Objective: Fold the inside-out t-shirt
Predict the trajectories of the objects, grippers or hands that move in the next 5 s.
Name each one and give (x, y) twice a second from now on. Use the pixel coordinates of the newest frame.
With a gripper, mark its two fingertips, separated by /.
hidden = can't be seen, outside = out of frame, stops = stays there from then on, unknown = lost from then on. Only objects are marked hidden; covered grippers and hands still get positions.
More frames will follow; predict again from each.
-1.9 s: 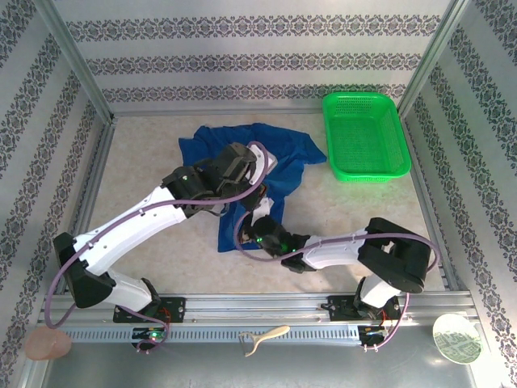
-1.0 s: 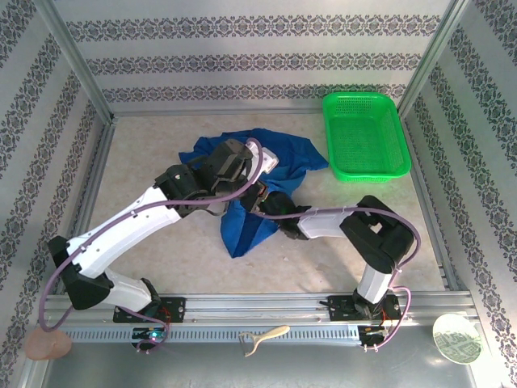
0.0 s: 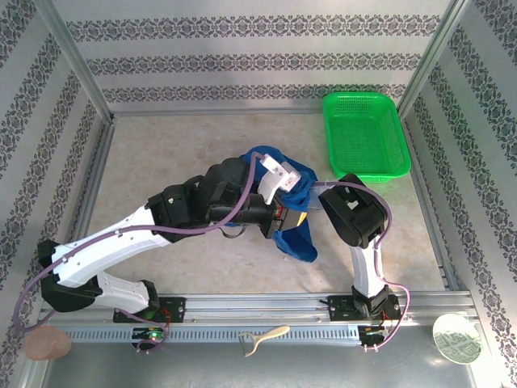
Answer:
blue t-shirt: (276, 200) (271, 192) (267, 186) (268, 186) (267, 187) (258, 190) (241, 192) (234, 181) (237, 164) (244, 162) (250, 160)
robot's left gripper: (306, 213)/(307, 214) (310, 216)/(310, 217) (300, 209)/(300, 209) (298, 204)/(298, 204) (294, 196)/(294, 196) (219, 141)/(219, 141) (201, 140)/(201, 140) (198, 152)/(209, 144) (202, 150)/(219, 141) (172, 175)/(199, 165) (160, 198)/(188, 189)
robot's right gripper: (245, 176)/(257, 185) (248, 166)/(271, 180) (259, 180)/(281, 188) (259, 184)/(280, 189) (271, 196)/(271, 196) (255, 207)/(256, 207) (246, 197)/(246, 197) (249, 144)/(249, 144) (253, 132)/(253, 132) (263, 119)/(264, 119) (283, 99)/(283, 99)

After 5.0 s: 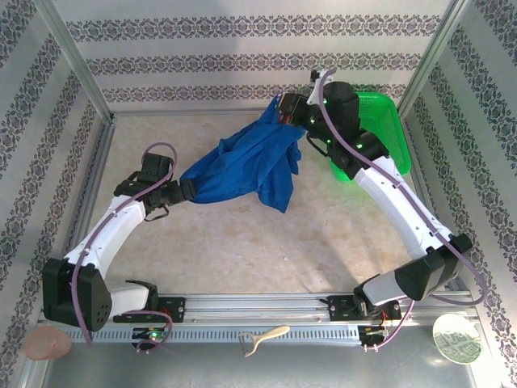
blue t-shirt: (250, 160) (281, 142) (301, 128) (272, 131) (253, 130) (253, 140) (249, 154) (254, 127) (255, 149) (255, 162) (254, 165)
robot's left gripper: (160, 199)/(188, 190) (167, 210)/(194, 201) (197, 182)/(209, 168) (237, 151)/(255, 148) (238, 151)/(238, 151) (220, 173)/(238, 173) (239, 142)/(255, 144) (243, 177)/(248, 178) (219, 163)/(236, 165) (223, 152)/(236, 148) (235, 140)/(245, 136)
robot's right gripper: (284, 98)/(284, 98) (281, 105)/(281, 105) (308, 72)/(309, 72) (270, 87)/(270, 87) (252, 70)/(252, 70) (255, 68)/(255, 68) (246, 96)/(246, 96) (248, 64)/(248, 65) (257, 82)/(257, 82) (256, 112)/(256, 112) (252, 118)/(252, 118)

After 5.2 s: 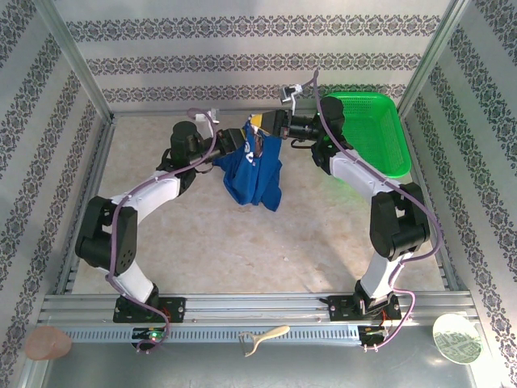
blue t-shirt: (253, 166) (248, 164) (242, 154) (239, 141) (240, 152) (244, 175) (251, 176) (254, 177) (257, 178) (246, 164) (241, 177)
robot's left gripper: (244, 135)/(247, 134) (244, 117)/(244, 117) (242, 110)/(242, 110) (225, 69)/(225, 69) (221, 45)/(221, 45) (256, 101)/(256, 101) (273, 94)/(283, 90) (231, 165)/(250, 164) (246, 170)/(257, 173) (234, 105)/(234, 105) (217, 149)/(233, 150)
robot's right gripper: (252, 121)/(252, 121) (275, 129)/(276, 130) (270, 155)/(279, 163) (274, 177)/(277, 179) (279, 177)/(287, 185) (261, 140)/(276, 143) (266, 140)/(266, 140) (283, 137)/(283, 137) (280, 133)/(280, 133) (287, 138)/(287, 138) (280, 153)/(280, 153)

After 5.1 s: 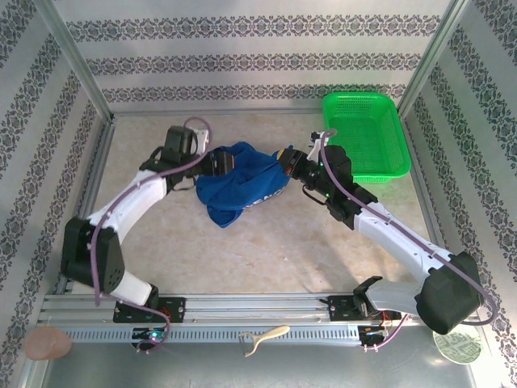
blue t-shirt: (241, 181) (241, 182) (244, 181) (253, 182) (253, 182) (250, 180) (247, 179) (247, 180) (247, 182) (245, 183) (241, 184)
robot's left gripper: (213, 162)/(232, 162) (226, 163)/(248, 169) (255, 167)/(265, 173) (252, 154)/(253, 154) (256, 155)/(256, 155) (257, 157)/(258, 157) (244, 140)/(245, 140) (216, 154)/(235, 150) (237, 170)/(254, 167) (257, 159)/(257, 158) (242, 145)/(242, 145)
robot's right gripper: (280, 153)/(280, 153) (275, 154)/(275, 154) (280, 152)/(280, 152) (294, 157)/(296, 159) (270, 178)/(287, 179) (261, 163)/(280, 162) (261, 169)/(262, 169) (260, 156)/(260, 156) (259, 155)/(260, 156) (279, 155)/(279, 155) (286, 167)/(294, 172)

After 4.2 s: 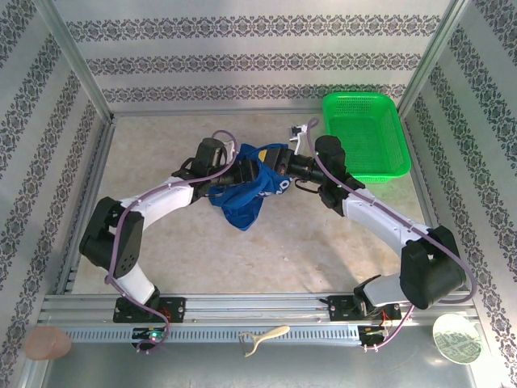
blue t-shirt: (247, 183) (243, 183) (239, 184) (238, 186) (239, 188) (239, 189) (240, 189) (242, 188) stops
robot's left gripper: (249, 174)/(261, 171) (247, 149)/(247, 149) (242, 146)/(242, 146) (242, 148)/(242, 148) (226, 153)/(232, 148) (244, 152)/(256, 155) (248, 158)/(258, 162) (259, 157)/(259, 157) (253, 151)/(253, 151) stops
robot's right gripper: (260, 154)/(260, 155) (282, 162)/(284, 164) (282, 164)/(293, 167) (254, 159)/(259, 159) (270, 147)/(270, 147) (264, 148)/(264, 148) (264, 149)/(264, 149) (280, 151)/(281, 152) (290, 154)/(299, 158) (265, 156)/(277, 156) (268, 155)/(268, 155)

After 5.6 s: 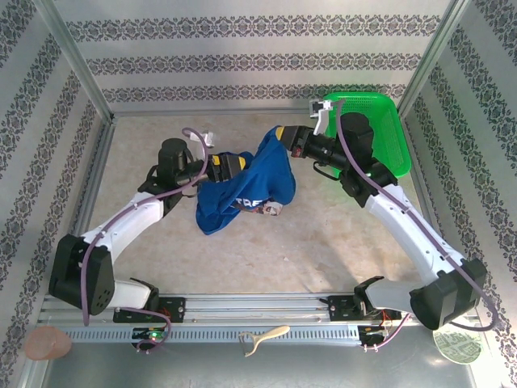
blue t-shirt: (247, 183) (246, 183) (249, 187) (247, 191) (246, 192) (246, 187) (246, 188) (246, 186) (246, 186) (246, 186) (258, 180)
robot's left gripper: (233, 161)/(244, 162) (256, 182)/(264, 183) (244, 167)/(257, 172) (253, 158)/(267, 164) (273, 157)/(273, 157) (261, 145)/(261, 145) (264, 148)/(264, 149) (265, 145)/(265, 145) (265, 145)/(265, 145) (265, 146)/(265, 146) (229, 132)/(241, 131)
robot's right gripper: (277, 131)/(277, 131) (270, 132)/(270, 132) (288, 144)/(288, 144) (278, 157)/(278, 157) (279, 157)/(279, 157) (291, 161)/(292, 161) (294, 161)/(302, 162) (258, 171)/(266, 167) (266, 160)/(277, 157) (262, 159)/(266, 158) (310, 141)/(310, 141)

